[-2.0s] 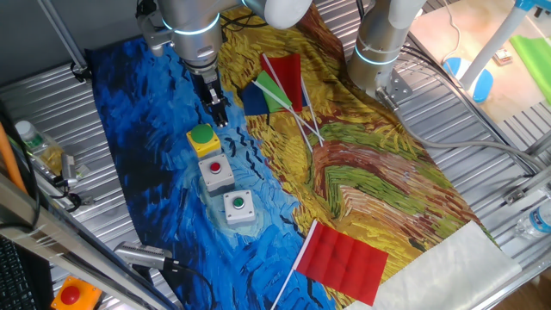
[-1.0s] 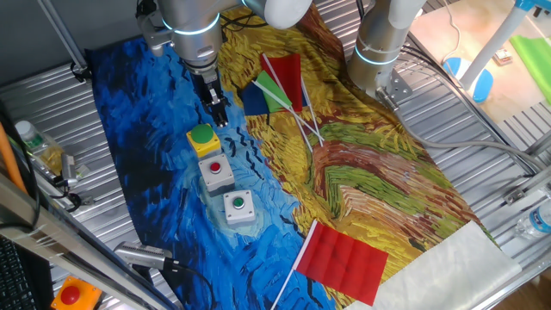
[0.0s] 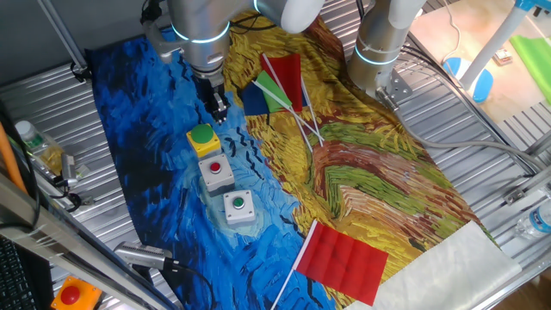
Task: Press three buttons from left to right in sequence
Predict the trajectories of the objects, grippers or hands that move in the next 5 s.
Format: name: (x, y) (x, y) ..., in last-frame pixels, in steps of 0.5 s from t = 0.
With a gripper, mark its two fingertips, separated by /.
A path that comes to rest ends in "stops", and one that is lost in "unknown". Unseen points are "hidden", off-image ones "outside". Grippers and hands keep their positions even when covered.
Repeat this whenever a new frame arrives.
robot gripper: (218, 122)/(224, 120) (216, 119)/(222, 117) (214, 116)/(220, 114) (213, 113)/(219, 111) (202, 108)/(208, 106) (189, 110)/(195, 108) (187, 114)/(193, 113) stops

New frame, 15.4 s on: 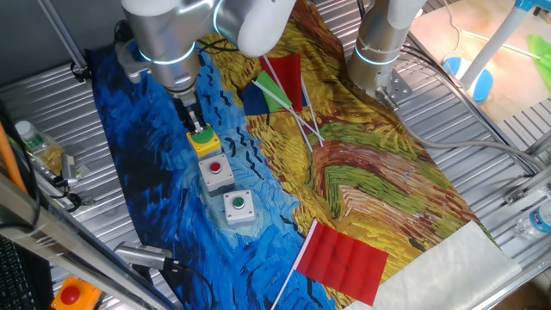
robot gripper: (195, 134)/(202, 132) (198, 141)/(205, 138) (200, 150)/(207, 147) stops

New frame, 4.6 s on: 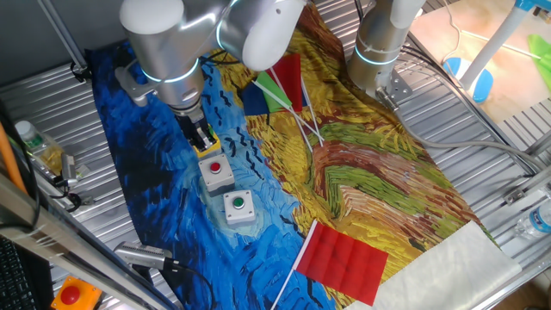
robot gripper: (203, 151)/(210, 148) (203, 151)/(210, 148) (209, 161)/(216, 159) (213, 167)/(220, 165) (215, 166)/(222, 164) (215, 168)/(222, 165) (217, 170)/(224, 167) (220, 172)/(226, 170) (221, 175)/(228, 172) (222, 177)/(229, 174) (223, 179)/(230, 177)

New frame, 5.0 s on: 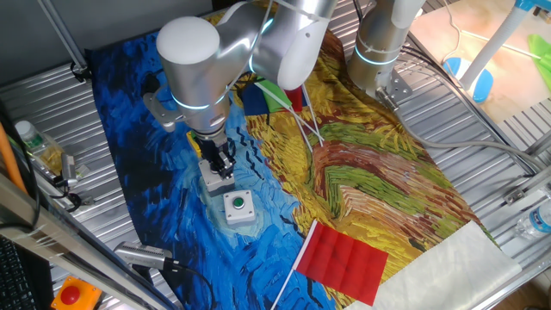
robot gripper: (223, 179)/(230, 177) (223, 179)/(230, 177) (223, 180)/(230, 177) (223, 179)/(230, 177) (223, 179)/(230, 176) (223, 178)/(230, 176) (223, 176)/(230, 174) (224, 179)/(231, 176) (226, 188)/(233, 185) (233, 199)/(240, 196) (236, 206)/(243, 203)

